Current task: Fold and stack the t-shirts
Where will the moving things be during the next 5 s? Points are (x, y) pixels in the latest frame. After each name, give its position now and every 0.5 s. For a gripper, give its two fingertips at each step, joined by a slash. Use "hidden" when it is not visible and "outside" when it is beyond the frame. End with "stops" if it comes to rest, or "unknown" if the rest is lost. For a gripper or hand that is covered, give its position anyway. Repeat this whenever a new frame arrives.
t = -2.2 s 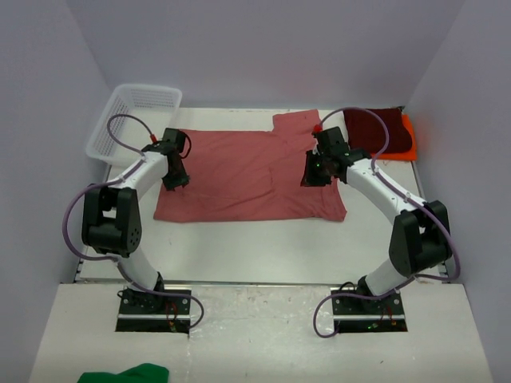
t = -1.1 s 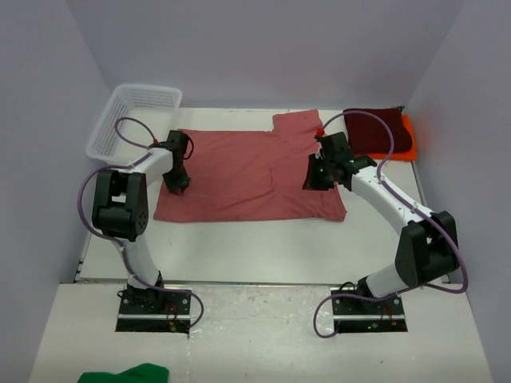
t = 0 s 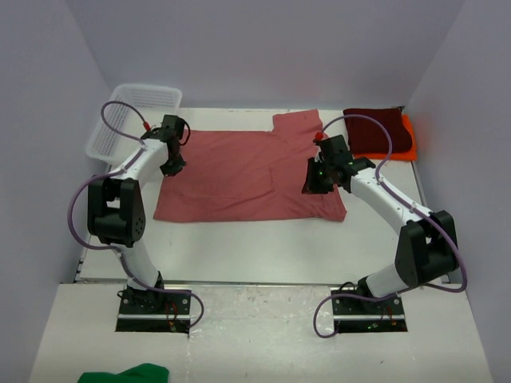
robot's left gripper: (173, 175)/(173, 175) (177, 195)/(179, 194) (178, 196)/(183, 194) (181, 192)/(181, 192) (175, 187)/(175, 187) (174, 189)/(179, 186) (179, 193)/(179, 193) (174, 191)/(174, 191) (174, 187)/(174, 187) (198, 191)/(198, 191) (195, 197)/(195, 197)
robot's right gripper: (303, 191)/(305, 191) (303, 191)/(305, 191) (303, 194)/(305, 194) (303, 194)/(305, 194) (303, 194)/(305, 194) (303, 194)/(305, 194) (303, 194)/(305, 194) (303, 194)/(305, 194) (306, 195)/(306, 195) (301, 196)/(301, 196) (300, 201)/(300, 201)

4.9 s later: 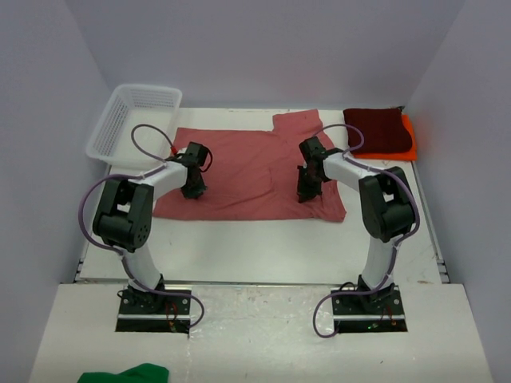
salmon red t-shirt: (252, 171) (250, 174) (248, 185) (244, 194) (242, 202) (244, 205) (244, 205) (244, 205) (244, 206) (244, 209) (243, 216)
robot's left gripper: (195, 197)/(195, 197) (190, 203)/(190, 203) (187, 210)/(187, 210) (185, 226)/(185, 226) (184, 229)/(184, 229) (177, 229)/(177, 229) (186, 213)/(186, 213) (195, 207)/(195, 207) (193, 209)/(193, 209) (189, 216)/(189, 216) (186, 222)/(186, 222)
robot's right gripper: (300, 201)/(300, 201) (299, 205)/(299, 205) (295, 220)/(295, 220) (286, 230)/(286, 230) (281, 236)/(281, 236) (317, 231)/(317, 231) (311, 204)/(311, 204) (287, 208)/(287, 208) (288, 211)/(288, 211) (291, 216)/(291, 216) (290, 222)/(290, 222)

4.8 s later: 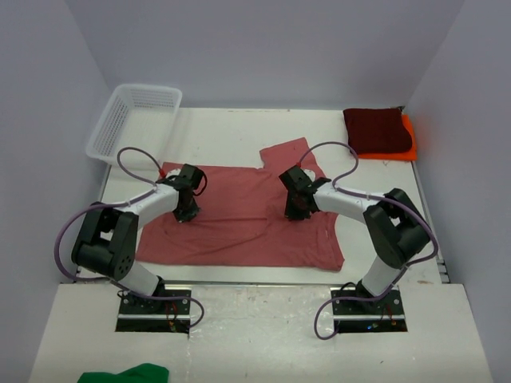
salmon red t-shirt: (243, 211) (242, 220) (242, 227) stops
robot's left gripper: (187, 219)/(187, 219) (185, 225)/(185, 225) (178, 225)/(178, 225) (205, 180)/(205, 180) (231, 170)/(231, 170) (234, 170)/(234, 170) (235, 170)/(235, 170) (241, 177)/(242, 177) (243, 186)/(244, 186) (243, 186)/(243, 186) (229, 184)/(230, 184)
robot's right gripper: (291, 219)/(291, 219) (289, 227)/(289, 227) (302, 231)/(302, 231) (302, 146)/(317, 149) (303, 154)/(315, 157) (305, 168)/(316, 170) (309, 164)/(309, 164) (305, 168)/(305, 168) (291, 186)/(291, 186) (290, 194)/(295, 194) (278, 176)/(286, 175)

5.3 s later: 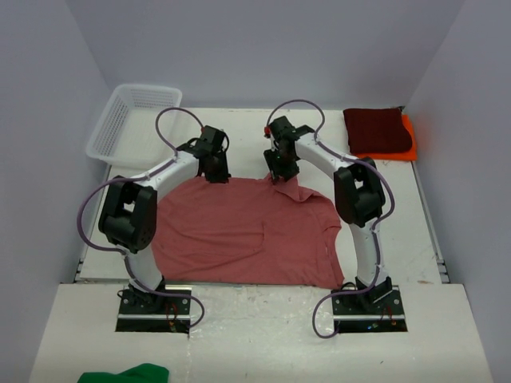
robot's left gripper: (227, 181)/(228, 181) (226, 179)/(227, 179) (225, 179)/(226, 179) (217, 179)/(219, 178) (189, 178)/(197, 176) (173, 171)/(181, 169) (165, 175)/(173, 173) (166, 174)/(174, 172) (169, 173)/(174, 171) (173, 169)/(182, 166) (175, 168)/(184, 165)
robot's right gripper: (275, 183)/(285, 181) (273, 187)/(281, 185) (274, 188)/(279, 186) (278, 186)/(278, 186) (280, 172)/(280, 172) (278, 167)/(278, 167) (274, 168)/(274, 168) (275, 169)/(275, 169) (286, 158)/(286, 158) (289, 154)/(289, 154) (291, 153)/(291, 153)

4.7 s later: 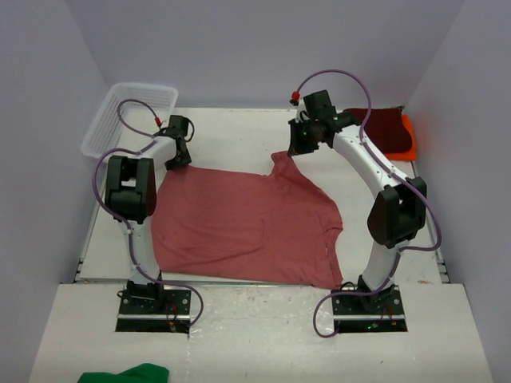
salmon red t-shirt: (244, 223) (245, 221) (246, 218) (248, 215) (250, 208) (254, 198) (255, 197) (255, 197) (254, 200) (252, 207) (250, 218)
robot's left gripper: (173, 169)/(183, 165) (179, 167)/(188, 164) (187, 161)/(187, 161) (184, 164)/(184, 164) (178, 169)/(178, 169) (177, 159)/(177, 159) (176, 152)/(176, 152) (174, 148)/(174, 148) (173, 153)/(173, 153) (169, 169)/(169, 169) (167, 188)/(167, 188)
robot's right gripper: (290, 154)/(290, 154) (295, 151)/(295, 151) (300, 144)/(300, 144) (301, 137)/(301, 137) (320, 123)/(320, 123) (329, 114)/(329, 114) (329, 116)/(329, 116) (329, 118)/(329, 118) (330, 134)/(330, 134) (328, 150)/(328, 150) (336, 181)/(336, 181)

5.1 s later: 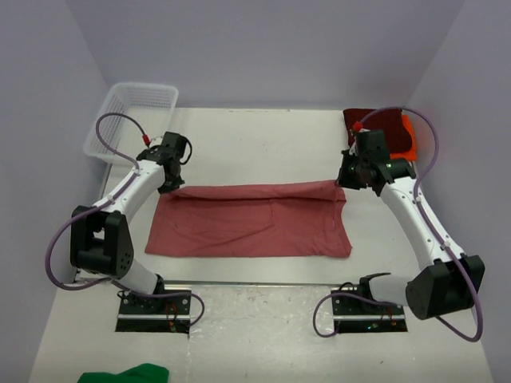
robot's left gripper: (168, 190)/(168, 190) (170, 199)/(170, 199) (167, 208)/(167, 208) (166, 212)/(166, 212) (158, 195)/(162, 192) (182, 193)/(182, 193) (171, 205)/(172, 205) (176, 204)/(176, 204) (172, 209)/(172, 209) (164, 204)/(164, 204) (165, 195)/(165, 195)
robot's right gripper: (337, 182)/(337, 182) (342, 197)/(342, 197) (341, 205)/(341, 205) (343, 211)/(343, 211) (332, 200)/(345, 203) (316, 180)/(316, 180) (309, 181)/(313, 181) (305, 193)/(305, 193) (306, 202)/(306, 202) (305, 200)/(305, 200) (312, 187)/(312, 187)

